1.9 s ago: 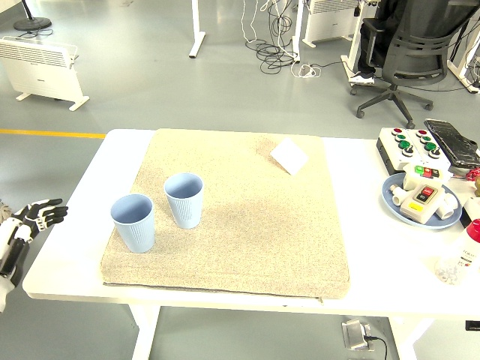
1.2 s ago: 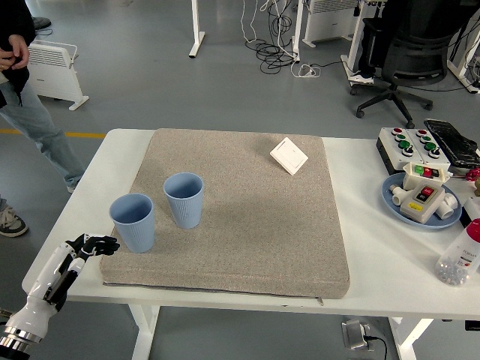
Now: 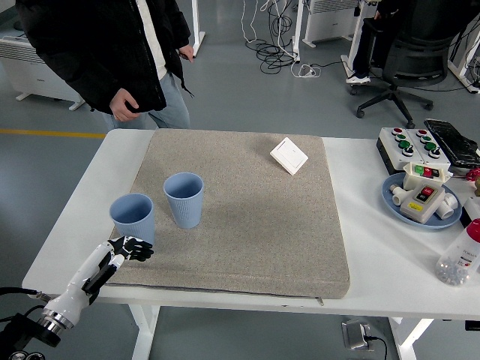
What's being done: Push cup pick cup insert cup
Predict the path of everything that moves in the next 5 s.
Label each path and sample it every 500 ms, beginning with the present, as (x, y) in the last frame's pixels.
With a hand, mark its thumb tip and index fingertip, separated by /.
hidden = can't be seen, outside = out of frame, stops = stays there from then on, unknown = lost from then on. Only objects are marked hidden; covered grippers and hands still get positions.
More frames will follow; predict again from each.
blue ribbed cup: (134, 222) (134, 222) (134, 221) (135, 217) (137, 211) (139, 205) (140, 200) (142, 196) (144, 192) stops
white and black robot hand: (127, 250)/(152, 245) (130, 250)/(154, 246) (130, 247)/(152, 243) (129, 239)/(150, 236) (133, 232)/(152, 228) (137, 226)/(154, 222) (136, 218)/(152, 214) (133, 212)/(149, 209) (133, 204)/(149, 202) (133, 199)/(148, 198) (126, 193)/(142, 190)
human hand on the left: (138, 106)/(139, 115) (168, 110)/(167, 118) (196, 123)/(192, 127) (207, 128)/(203, 130) (226, 130)/(221, 131) (224, 130)/(217, 130) (223, 126)/(211, 130) (225, 117)/(204, 131) (233, 130)/(217, 141) stops
human hand on the right: (192, 61)/(187, 58) (262, 83)/(257, 80) (292, 104)/(292, 102) (315, 127)/(317, 128) (336, 133)/(339, 134) (335, 133)/(338, 134) (335, 133)/(338, 134) (334, 133)/(337, 134) (334, 130)/(337, 132) stops

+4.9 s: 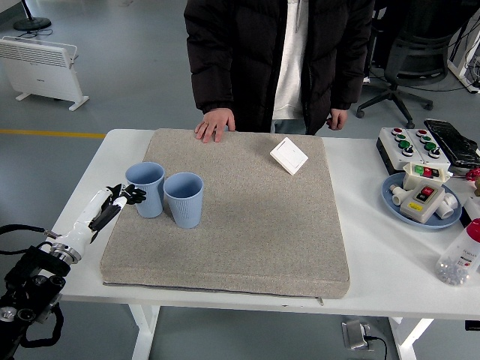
blue ribbed cup: (185, 200) (185, 200) (185, 200) (185, 200) (185, 200) (185, 200) (185, 200) (185, 201) (185, 203) (188, 205) (192, 190)
white and black robot hand: (130, 195)/(145, 193) (111, 186)/(130, 179) (157, 181)/(166, 156) (195, 184)/(197, 144) (199, 200)/(204, 159) (200, 212)/(209, 170) (196, 215)/(209, 175) (192, 216)/(207, 180) (192, 216)/(205, 186) (195, 218)/(209, 188) (199, 203)/(214, 173)
human hand on the left: (233, 130)/(217, 141) (233, 130)/(218, 140) (233, 130)/(218, 140) (233, 130)/(218, 139) (233, 130)/(219, 139) (233, 130)/(219, 139) (233, 129)/(220, 138) (236, 128)/(225, 134) (260, 107)/(261, 113) (245, 68)/(256, 76) outside
human hand on the right: (333, 128)/(336, 130) (332, 128)/(335, 129) (332, 126)/(335, 128) (331, 125)/(334, 127) (331, 125)/(334, 127) (331, 125)/(334, 127) (331, 125)/(334, 126) (330, 123)/(333, 124) (312, 99)/(316, 103) (225, 44)/(226, 55) (131, 24)/(134, 34)

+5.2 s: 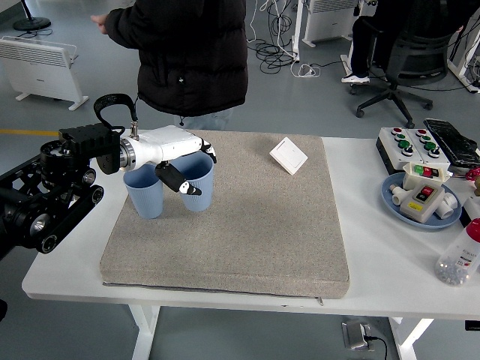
blue ribbed cup: (193, 179) (157, 154) (138, 148) (139, 159) (136, 165) (143, 184) stops
white and black robot hand: (201, 193)/(216, 162) (167, 166)/(177, 135) (149, 159)/(157, 128) (150, 171)/(159, 141) (145, 172)/(152, 145) (145, 155)/(144, 127) (93, 94)/(86, 88) (34, 110)/(54, 112) (16, 152)/(40, 149) (22, 178)/(46, 175) (11, 187)/(35, 182)

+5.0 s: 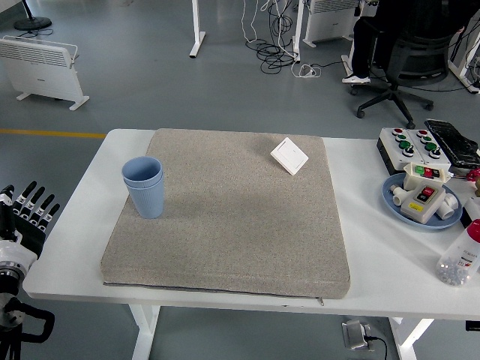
white and black robot hand: (11, 187)/(35, 182) (5, 191)/(29, 187) (1, 197)/(25, 193) (0, 200)/(23, 195) (0, 198)/(24, 193) (2, 195)/(26, 190) (6, 193)/(30, 188) (4, 178)/(29, 174) stops

